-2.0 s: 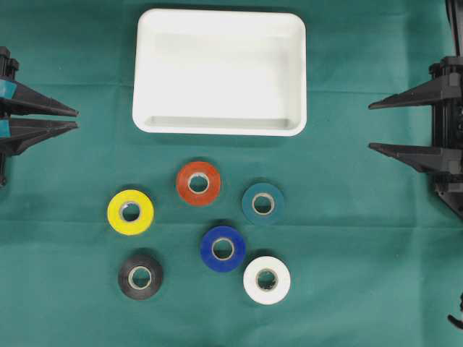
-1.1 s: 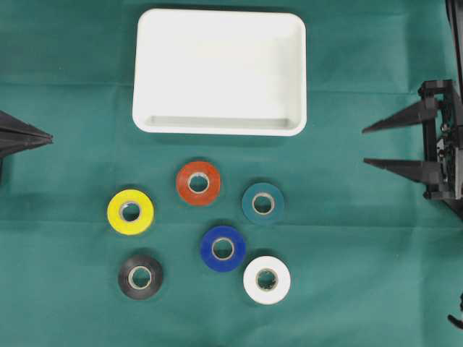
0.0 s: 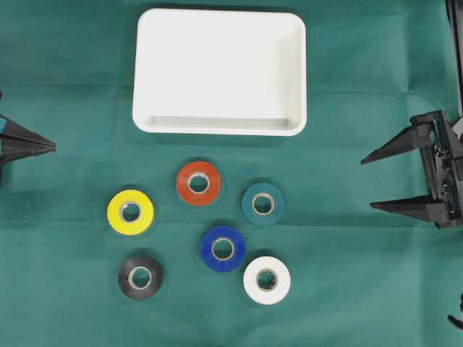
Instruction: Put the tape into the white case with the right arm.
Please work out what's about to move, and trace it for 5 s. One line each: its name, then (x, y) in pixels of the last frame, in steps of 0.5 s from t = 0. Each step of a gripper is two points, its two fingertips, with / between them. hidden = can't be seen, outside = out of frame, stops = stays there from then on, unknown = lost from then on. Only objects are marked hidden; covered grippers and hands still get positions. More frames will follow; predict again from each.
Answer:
robot's right gripper: (379, 206)/(368, 162) (360, 210)/(349, 169) (313, 220)/(302, 180) (261, 233)/(251, 193) (228, 246)/(217, 207) (234, 245)/(224, 208) (232, 246)/(221, 210) (223, 249)/(213, 214) (219, 248)/(211, 217) (221, 236)/(220, 231) (213, 242)/(212, 237)

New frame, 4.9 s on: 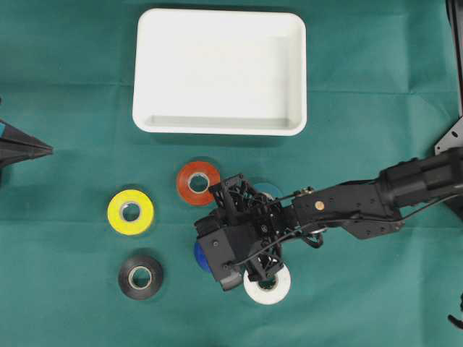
blue tape roll: (217, 252) (209, 247) (212, 192) (217, 125) (222, 57) (225, 45) (224, 50) stops
robot's right gripper: (215, 239)/(213, 234) (210, 242)/(209, 237) (189, 165)/(188, 159) (200, 75)/(201, 70) (228, 28)/(230, 23) (228, 28)/(230, 24) (228, 46)/(239, 20) (269, 61)/(280, 34) (326, 82)/(336, 54) (347, 96)/(357, 67) (342, 143)/(345, 113)

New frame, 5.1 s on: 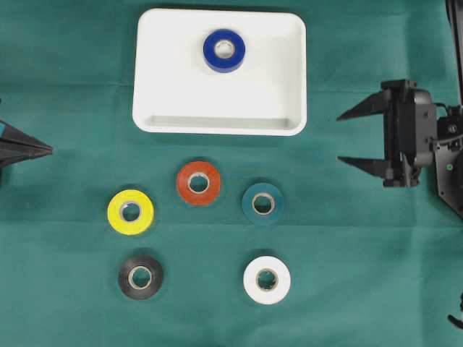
red tape roll: (198, 183) (198, 183) (198, 183) (198, 183) (198, 183) (198, 183) (198, 183) (198, 182) (195, 179) (194, 161) (194, 134)
robot's right gripper: (343, 154)/(344, 123) (343, 162)/(343, 131) (298, 181)/(295, 150) (226, 205)/(221, 175) (201, 217)/(195, 188) (209, 215)/(204, 186) (209, 214)/(204, 186) (203, 202)/(202, 197) (205, 201)/(203, 197) (198, 198)/(197, 193) (195, 172)/(194, 166)

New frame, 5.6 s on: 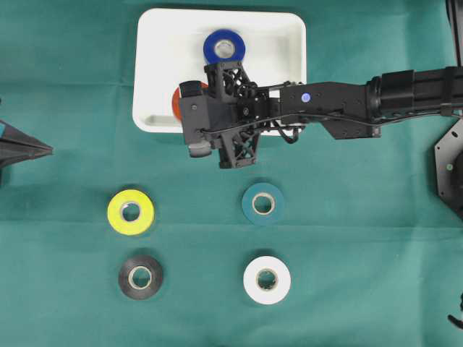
red tape roll: (195, 103) (226, 96) (257, 89) (262, 93) (265, 96) stops
robot's right gripper: (197, 122)/(197, 117) (244, 121)/(244, 116) (260, 106)/(260, 101) (267, 107)/(268, 99) (274, 123)/(278, 91) (309, 128)/(312, 97) (351, 137)/(355, 105) (369, 141)/(373, 108) (368, 177)/(365, 144) (378, 216)/(367, 184) (358, 223)/(347, 194)

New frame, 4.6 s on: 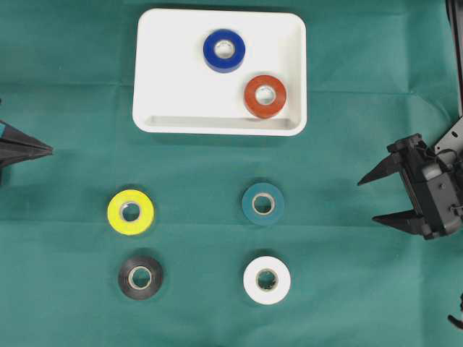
white tape roll: (267, 280) (267, 280) (267, 280) (267, 280) (267, 280) (266, 278) (263, 271) (258, 249) (253, 228) (244, 184) (246, 114)
robot's right gripper: (378, 217)/(367, 185) (343, 229)/(333, 200) (294, 257)/(282, 229) (266, 274)/(253, 247) (266, 269)/(255, 243) (261, 269)/(250, 243) (257, 258)/(255, 253) (255, 259)/(253, 254) (257, 248)/(255, 243) (242, 170)/(242, 165) (246, 92)/(247, 87)

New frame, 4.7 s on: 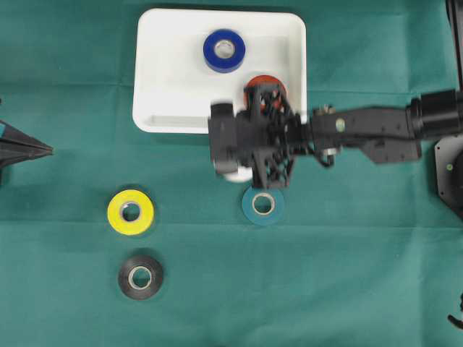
white tape roll: (239, 158) (250, 91) (263, 53) (265, 53) stops
robot's right gripper: (238, 139)/(239, 133) (251, 75)/(253, 70) (266, 37)/(268, 32) (274, 33)/(279, 22) (283, 51)/(293, 27) (319, 66)/(330, 41) (345, 88)/(355, 64) (363, 99)/(373, 76) (369, 125)/(374, 98) (376, 176)/(373, 148) (376, 182)/(372, 154)

